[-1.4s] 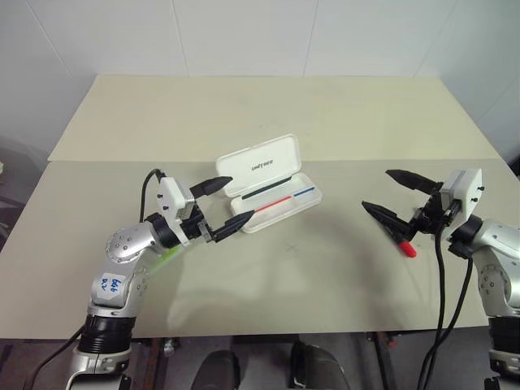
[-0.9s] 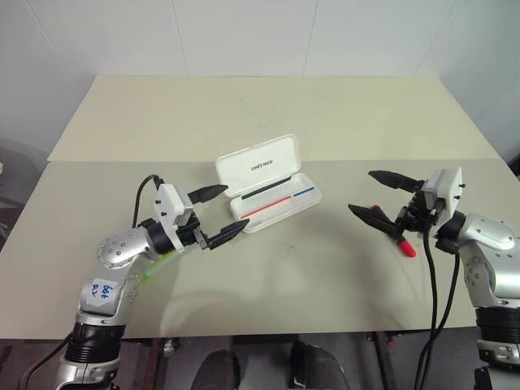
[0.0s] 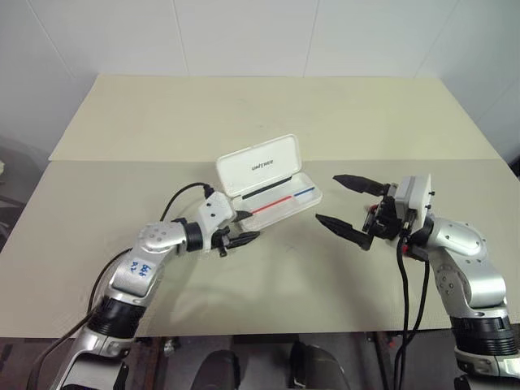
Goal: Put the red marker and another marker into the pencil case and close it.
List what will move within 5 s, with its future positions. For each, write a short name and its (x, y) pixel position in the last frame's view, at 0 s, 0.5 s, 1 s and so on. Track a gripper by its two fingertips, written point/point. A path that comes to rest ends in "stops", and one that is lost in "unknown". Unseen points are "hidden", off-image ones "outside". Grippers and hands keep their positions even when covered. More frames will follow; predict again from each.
white pencil case: (269, 184) (268, 181) (268, 178) (283, 201) (299, 232) (296, 228) stops
left gripper: (253, 214)/(261, 233) (254, 219)/(260, 232) (256, 223)/(260, 230) (260, 243)/(262, 250) (263, 267)/(263, 275) (265, 264)/(265, 273) (267, 255)/(270, 282) (261, 238)/(268, 272) (253, 219)/(262, 254) (225, 208)/(232, 247) (216, 205)/(224, 244)
right gripper: (333, 177)/(315, 215) (337, 177)/(322, 218) (341, 178)/(328, 221) (348, 180)/(336, 223) (354, 183)/(343, 224) (356, 183)/(344, 224) (353, 182)/(340, 223) (366, 187)/(349, 221) (384, 194)/(362, 219) (394, 210)/(372, 230) (387, 219)/(376, 228)

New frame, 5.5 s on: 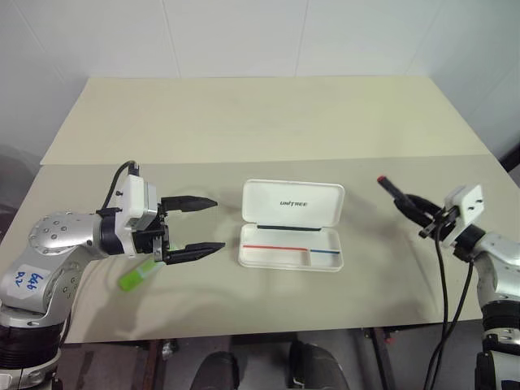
red and black marker: (405, 201) (332, 211) (304, 228) (286, 243) (286, 243) (286, 243) (286, 243) (286, 243) (291, 243) stops
green highlighter: (148, 268) (148, 268) (148, 268) (148, 268) (148, 268) (148, 268) (148, 268) (150, 267) (164, 260) (199, 250) (253, 243)
left gripper: (218, 204)/(225, 245) (210, 206)/(219, 245) (208, 210)/(219, 247) (206, 212)/(219, 249) (197, 212)/(214, 245) (141, 245)/(169, 263) (121, 274)/(148, 292) (131, 272)/(149, 288) (148, 266)/(159, 277) (182, 251)/(188, 266) (234, 239)/(238, 257)
right gripper: (403, 194)/(394, 201) (327, 205)/(323, 216) (299, 222)/(298, 235) (277, 222)/(280, 255) (292, 191)/(296, 238) (340, 195)/(344, 239) (349, 189)/(353, 232) (355, 201)/(359, 243) (354, 204)/(358, 247) (357, 214)/(360, 257) (370, 224)/(370, 268)

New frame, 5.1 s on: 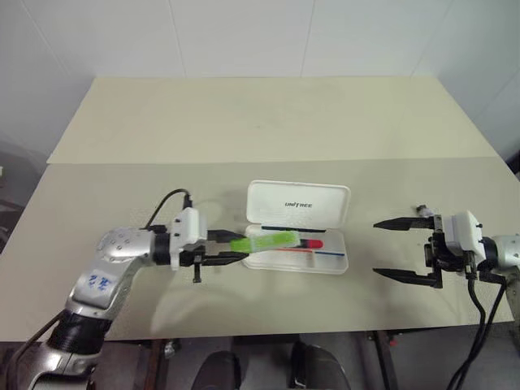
green highlighter: (265, 242) (281, 249) (279, 257) stops
small gray and black eraser: (427, 214) (427, 214) (427, 214) (427, 214) (427, 214) (426, 214) (417, 217) (381, 227) (349, 244) (328, 264) (328, 257)
left gripper: (245, 237)/(249, 255) (262, 240)/(265, 258) (262, 247)/(262, 265) (264, 235)/(265, 268) (262, 214)/(265, 256) (252, 181)/(261, 225) (252, 180)/(261, 225) (251, 186)/(260, 231) (254, 195)/(262, 239) (256, 202)/(265, 246) (257, 200)/(266, 245)
right gripper: (373, 226)/(373, 270) (377, 227)/(373, 272) (375, 224)/(370, 269) (376, 209)/(366, 250) (399, 194)/(376, 221) (428, 196)/(398, 208) (411, 210)/(400, 215) (372, 223)/(366, 229) (337, 239)/(334, 246) (315, 259)/(314, 268) (316, 252)/(314, 261)

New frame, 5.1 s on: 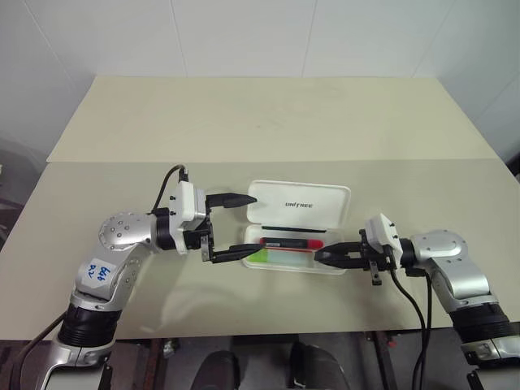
white pencil case: (297, 227) (297, 227) (297, 227) (297, 227) (297, 227) (297, 227) (298, 233) (298, 240) (299, 248) stops
left gripper: (258, 200)/(266, 245) (257, 198)/(265, 244) (256, 196)/(266, 240) (244, 200)/(253, 243) (220, 208)/(227, 232) (220, 199)/(222, 202) (234, 207)/(234, 210) (253, 224)/(253, 227) (271, 241)/(272, 244) (287, 247)/(287, 250) (292, 249)/(292, 252)
right gripper: (316, 251)/(314, 259) (320, 255)/(318, 262) (319, 236)/(322, 275) (356, 209)/(351, 247) (384, 206)/(378, 247) (382, 210)/(376, 252) (380, 209)/(374, 250) (378, 208)/(370, 250) (376, 207)/(367, 249) (379, 218)/(371, 259) (378, 219)/(371, 261)

